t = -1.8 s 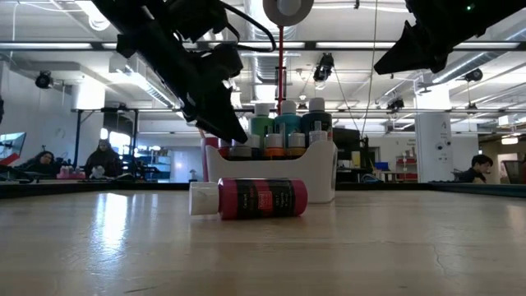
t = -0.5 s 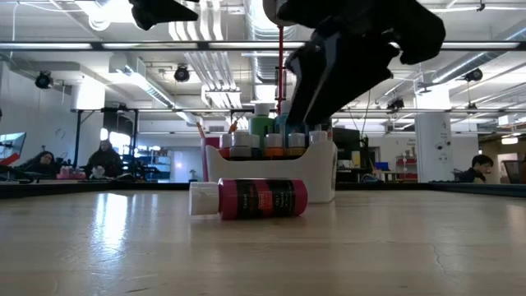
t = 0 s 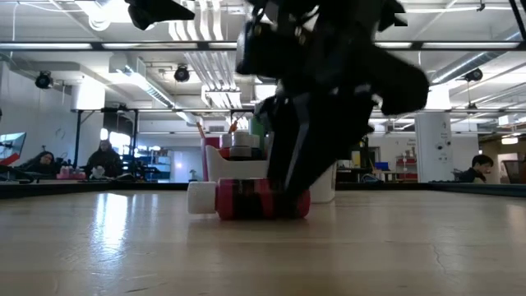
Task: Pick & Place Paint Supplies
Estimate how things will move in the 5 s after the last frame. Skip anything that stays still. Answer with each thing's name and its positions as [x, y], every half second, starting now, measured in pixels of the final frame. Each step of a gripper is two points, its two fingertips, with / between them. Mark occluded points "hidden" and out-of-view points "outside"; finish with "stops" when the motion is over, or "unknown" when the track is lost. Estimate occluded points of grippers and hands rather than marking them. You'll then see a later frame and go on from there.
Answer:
magenta paint bottle with white cap: [248, 199] [248, 196] [278, 32] hidden hidden hidden hidden [282, 44] [280, 71] [276, 117] [275, 143]
robot's left gripper: [192, 17]/outside [189, 26]/[190, 9] [202, 18]/outside outside outside outside outside outside [286, 46]/[289, 41] [278, 88]/[281, 86] [283, 124]/[288, 123]
robot's right gripper: [294, 186]/[275, 182] [284, 216]/[277, 212] [295, 65]/[293, 69] outside outside outside outside outside/[322, 17] [355, 60]/[358, 70] stops

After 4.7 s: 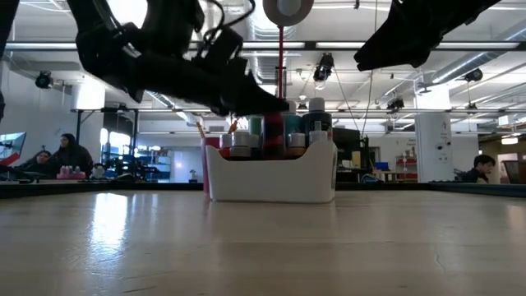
magenta paint bottle with white cap: [274, 135] [277, 148] [280, 162] stops
robot's left gripper: [279, 102]/[282, 100] [283, 126]/[288, 125] [275, 115]/[284, 112] [221, 59]/[221, 53] [170, 69]/[167, 65] [148, 79]/[148, 79] [139, 94]/[139, 94] [139, 105]/[138, 105] [139, 105]/[138, 105] [135, 115]/[135, 115] [134, 86]/[133, 85]
robot's right gripper: [356, 62]/[359, 69] [356, 62]/[359, 69] [357, 63]/[359, 70] [357, 65]/[358, 68] [379, 67]/[379, 68] [404, 67]/[404, 67] [414, 63]/[414, 63] [416, 85]/[416, 85] [416, 85]/[416, 85] [416, 85]/[416, 85] [421, 101]/[421, 101]

